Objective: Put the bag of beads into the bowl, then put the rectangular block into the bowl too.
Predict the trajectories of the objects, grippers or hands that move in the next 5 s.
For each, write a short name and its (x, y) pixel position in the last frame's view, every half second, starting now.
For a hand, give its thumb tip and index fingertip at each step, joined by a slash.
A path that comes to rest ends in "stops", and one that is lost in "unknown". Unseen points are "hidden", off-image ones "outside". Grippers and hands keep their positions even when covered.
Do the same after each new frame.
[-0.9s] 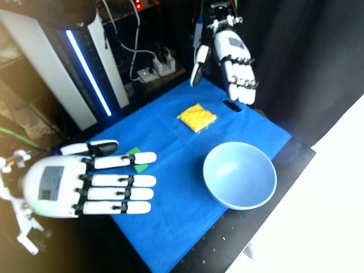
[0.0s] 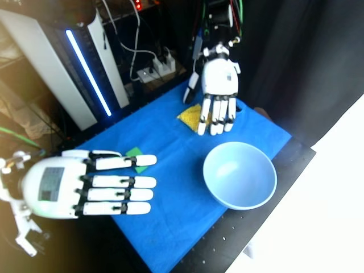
bag of yellow beads: (197, 118) (214, 133) (231, 148) (240, 163) (237, 177) (235, 185) stops
green rectangular block: (137, 160) (137, 160) (137, 160) (137, 160) hidden hidden (137, 160) (139, 154) (143, 133) hidden hidden
left robot hand: (121, 156)/(156, 160) (122, 158)/(157, 163) (123, 159)/(158, 166) (124, 154)/(159, 160) (123, 141)/(160, 143) (125, 138)/(162, 140) (129, 149)/(164, 158) (131, 151)/(156, 158) (147, 134)/(175, 146) (206, 142)/(238, 153) (242, 147)/(275, 157)
right robot hand: (185, 102)/(201, 134) (207, 120)/(226, 145) (229, 138)/(251, 156) (233, 137)/(258, 151) (211, 108)/(237, 124) (196, 90)/(226, 106) (193, 88)/(227, 102) (190, 89)/(224, 105) (189, 89)/(224, 105) (187, 90)/(224, 106) (186, 91)/(224, 107)

